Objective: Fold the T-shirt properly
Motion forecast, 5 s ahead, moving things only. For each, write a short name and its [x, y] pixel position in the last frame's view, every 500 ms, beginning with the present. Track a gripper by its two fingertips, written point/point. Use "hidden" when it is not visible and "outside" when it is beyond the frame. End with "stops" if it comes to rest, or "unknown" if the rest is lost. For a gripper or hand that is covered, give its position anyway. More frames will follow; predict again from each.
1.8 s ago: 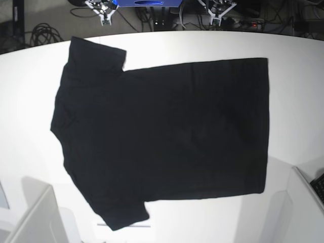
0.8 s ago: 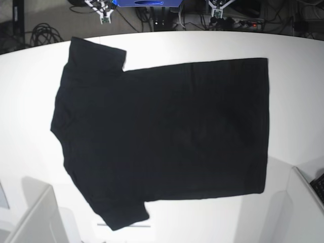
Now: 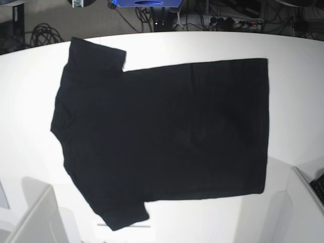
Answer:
black T-shirt: [157, 131] [157, 131] [157, 131] [157, 131] [157, 131] [157, 131] [157, 131] [157, 130] [158, 124] [159, 116] [160, 118]
robot's left gripper: outside [277, 15]/[277, 15] [290, 31]/[281, 32] [285, 51]/[278, 52] [294, 60]/[274, 64] [282, 62]/[263, 67] [275, 64]/[257, 70] [260, 72]/[259, 72] [264, 61]/[263, 61] [267, 60]/[266, 61] [268, 69]/[268, 69]
robot's right gripper: outside [53, 18]/[52, 18] [60, 57]/[60, 57] [61, 69]/[50, 64] [69, 65]/[58, 60] [77, 64]/[73, 63] [76, 63]/[75, 63] [75, 63]/[74, 63] [73, 54]/[73, 54] [70, 53]/[70, 53] [69, 73]/[68, 73]

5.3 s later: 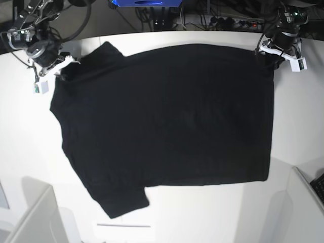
black T-shirt: [160, 119] [161, 126] [162, 133] [163, 139] stops
robot's left gripper: [269, 71]/[269, 71] [272, 81]/[272, 81] [271, 90]/[270, 90] [273, 94]/[272, 94] [272, 95]/[272, 95] [273, 101]/[273, 102] [268, 100]/[267, 100] [265, 103]/[265, 103] [272, 102]/[260, 114] [309, 88]/[302, 102] [296, 61]/[285, 72]
robot's right gripper: [69, 83]/[69, 83] [70, 106]/[70, 106] [77, 122]/[77, 122] [84, 133]/[84, 133] [86, 140]/[85, 139] [87, 141]/[87, 141] [87, 143]/[87, 143] [88, 141]/[88, 141] [84, 147]/[73, 143] [47, 134]/[39, 127] [61, 100]/[53, 89]

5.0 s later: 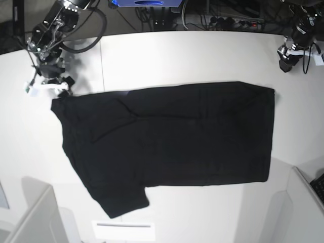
black T-shirt: [163, 141] [163, 141] [163, 141] [163, 141] [163, 141] [163, 141] [163, 141] [163, 136] [163, 122] [164, 108] [163, 100]
robot's left gripper: [296, 61]/[285, 72] [269, 81]/[263, 84] [243, 105]/[243, 105] [250, 136]/[250, 136] [283, 99]/[283, 99] [285, 79]/[277, 94] [278, 92]/[271, 105] [268, 96]/[268, 96] [274, 85]/[273, 85] [277, 67]/[276, 68] [277, 62]/[276, 62]
robot's right gripper: [61, 100]/[53, 89] [56, 88]/[53, 82] [53, 87]/[53, 87] [52, 87]/[52, 87] [59, 94]/[56, 89] [61, 101]/[55, 89] [62, 109]/[57, 97] [58, 104]/[57, 103] [52, 89]/[52, 89] [50, 68]/[50, 67] [51, 59]/[50, 58]

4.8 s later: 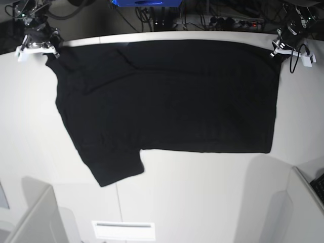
robot's left gripper: [277, 63]/[276, 63] [285, 55]/[278, 61] [319, 66]/[304, 79] [295, 88]/[295, 88] [289, 87]/[289, 87] [288, 86]/[288, 86] [306, 98]/[289, 107] [290, 133]/[271, 142] [278, 145]/[258, 153] [268, 147]/[267, 147] [271, 142]/[271, 142]
robot's right gripper: [51, 60]/[50, 59] [50, 62]/[48, 59] [34, 89]/[28, 80] [72, 143]/[62, 137] [88, 174]/[72, 167] [95, 170]/[83, 166] [91, 167]/[91, 167] [91, 168]/[91, 168] [92, 168]/[92, 168] [92, 168]/[92, 168] [89, 169]/[89, 169]

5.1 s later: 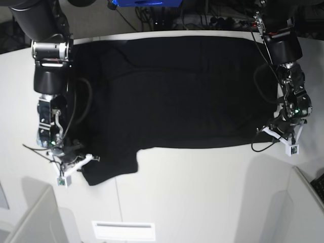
black T-shirt: [163, 98] [161, 94] [161, 87] [161, 80] [162, 74] [161, 71] [162, 69] [162, 69] [161, 72] [157, 84] [156, 92]
robot's left gripper: [272, 142]/[272, 142] [267, 133]/[267, 133] [280, 124]/[280, 124] [277, 114]/[277, 114] [284, 104]/[283, 104] [283, 96]/[282, 96] [283, 84]/[282, 84] [294, 82]/[272, 85] [269, 80]/[269, 80] [258, 98]/[258, 98] [267, 107]/[267, 108]
robot's right gripper: [84, 172]/[84, 172] [74, 161]/[74, 161] [66, 147]/[66, 147] [59, 132]/[58, 132] [53, 112]/[53, 112] [52, 88]/[51, 88] [58, 77]/[58, 77] [55, 75]/[46, 73] [66, 75]/[66, 75] [64, 98]/[64, 98] [58, 110]/[57, 110]

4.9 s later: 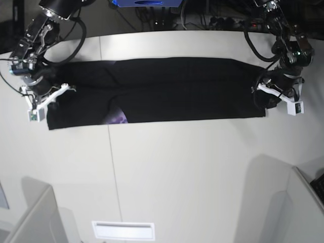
black T-shirt: [156, 92] [156, 92] [156, 92] [159, 91] [164, 91] [165, 90] [165, 90] [160, 90] stops
robot's left gripper: [266, 108]/[266, 108] [288, 89]/[281, 93] [278, 82]/[262, 94] [261, 86]/[258, 88] [289, 86]/[288, 87] [267, 87]/[265, 87] [227, 86]/[225, 85] [196, 91]/[194, 90] [187, 91]/[184, 90] [187, 92]/[184, 91] [191, 93]/[180, 89]
robot's right gripper: [58, 110]/[58, 110] [60, 102]/[60, 102] [60, 102]/[60, 102] [61, 100]/[61, 100] stops

